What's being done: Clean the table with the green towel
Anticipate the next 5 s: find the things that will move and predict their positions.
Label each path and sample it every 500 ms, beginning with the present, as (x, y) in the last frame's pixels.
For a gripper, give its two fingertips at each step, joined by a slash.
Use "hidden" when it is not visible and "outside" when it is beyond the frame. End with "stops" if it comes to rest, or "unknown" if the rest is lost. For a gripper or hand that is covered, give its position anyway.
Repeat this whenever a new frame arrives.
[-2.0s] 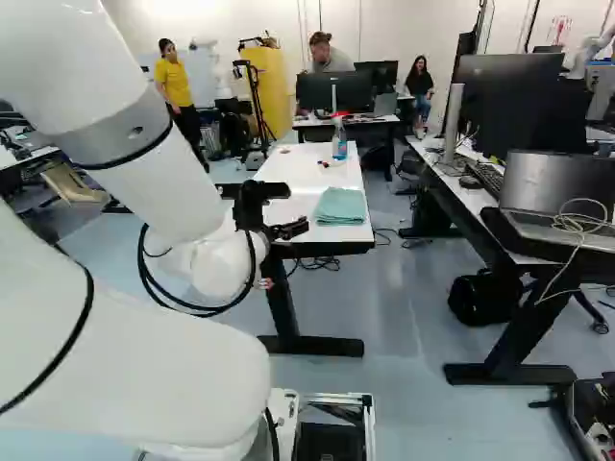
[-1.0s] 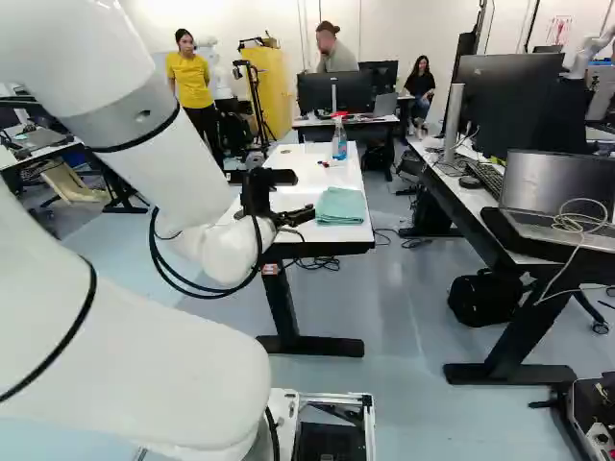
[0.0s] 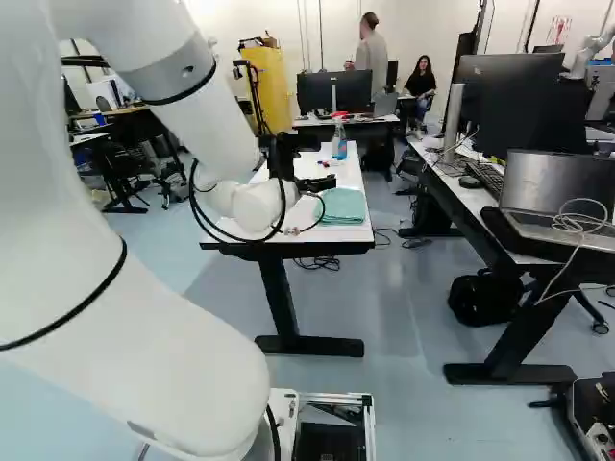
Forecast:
black robot gripper: (296, 179)/(335, 182) (307, 176)/(346, 180) (311, 178)/(350, 183) (315, 181)/(355, 186) (319, 183)/(359, 188) (321, 183)/(361, 187) (322, 185)/(362, 189) (323, 191)/(361, 194) (324, 198)/(358, 201) (329, 199)/(352, 201) (336, 199)/(345, 200)

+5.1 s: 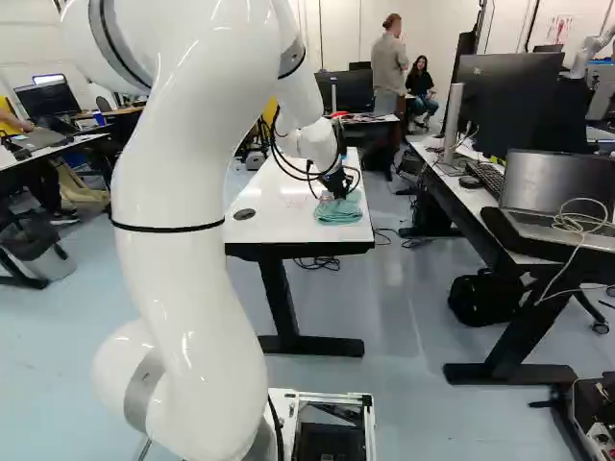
green towel: (339, 207) (330, 204) (320, 200) (313, 201) (308, 204) (304, 206) (304, 209) (303, 211) (302, 211) (300, 208) (298, 204)
black robot gripper: (337, 199)/(344, 200) (326, 192)/(332, 193) (315, 185)/(321, 185) (308, 185)/(313, 185) (303, 190)/(308, 190) (298, 194)/(304, 194) (298, 199)/(304, 199) (298, 203)/(303, 203) (297, 206)/(302, 206) (294, 201)/(300, 201) (292, 197)/(298, 197)

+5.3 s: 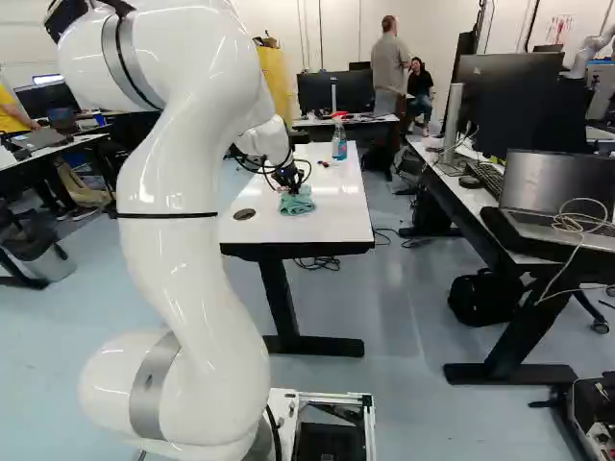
green towel: (297, 202) (289, 202) (283, 205) (289, 209) (297, 212) (306, 208) (310, 203) (304, 200) (296, 197) (285, 197) (279, 202)
black robot gripper: (291, 194)/(297, 194) (282, 194)/(288, 194) (276, 198)/(282, 198) (283, 202)/(289, 202) (294, 204)/(300, 204) (305, 201)/(311, 201) (308, 196)/(314, 196) (300, 193)/(306, 193) (290, 191)/(296, 191) (279, 190)/(285, 190) (273, 195)/(279, 195)

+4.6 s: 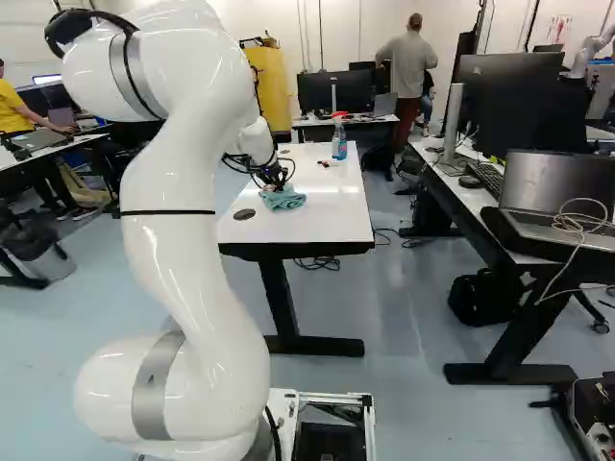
green towel: (283, 197) (278, 203) (279, 210) (284, 213) (290, 218) (296, 220) (300, 212) (303, 207) (304, 202) (306, 197) (306, 196)
black robot gripper: (277, 190)/(283, 190) (272, 196)/(278, 196) (274, 202)/(279, 202) (279, 203)/(285, 203) (286, 205)/(292, 205) (292, 205)/(297, 205) (295, 197)/(301, 197) (298, 191)/(304, 191) (300, 187)/(306, 187) (302, 182)/(308, 182) (302, 182)/(308, 182)

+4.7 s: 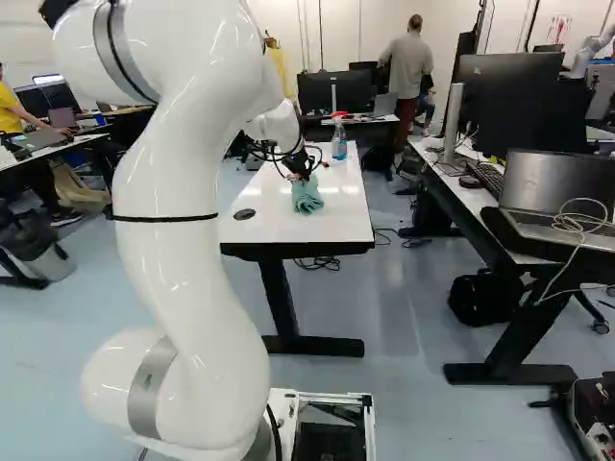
green towel: (307, 195) (306, 196) (305, 197) (304, 198) (303, 202) (297, 207) (295, 213) (303, 211) (308, 206) (307, 201) (301, 200)
black robot gripper: (303, 181)/(308, 181) (302, 184)/(308, 184) (301, 187)/(307, 187) (300, 190)/(306, 190) (297, 193)/(303, 193) (292, 199)/(297, 199) (291, 205)/(297, 205) (303, 202)/(308, 202) (307, 197)/(313, 197) (304, 192)/(310, 192) (295, 192)/(301, 192)

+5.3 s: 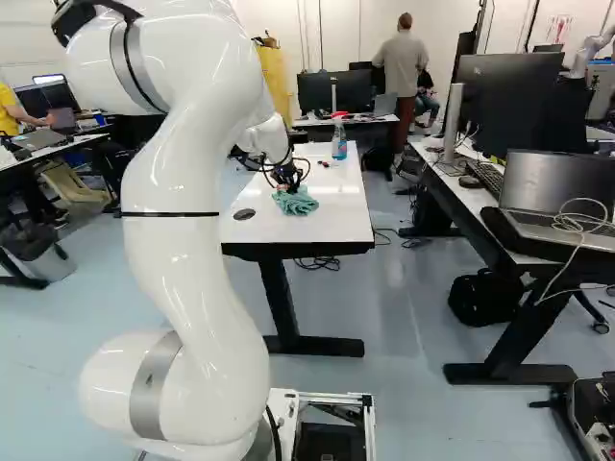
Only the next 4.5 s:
green towel: (296, 202) (293, 207) (297, 212) (300, 209) (301, 208) (297, 210) (289, 212) (277, 213) (264, 213) (251, 215)
black robot gripper: (289, 194)/(295, 194) (288, 199)/(294, 199) (294, 201)/(300, 201) (298, 194)/(303, 194) (298, 191)/(304, 191) (293, 194)/(299, 194) (284, 197)/(290, 197) (271, 197)/(277, 197) (257, 198)/(262, 198) (242, 199)/(248, 199)

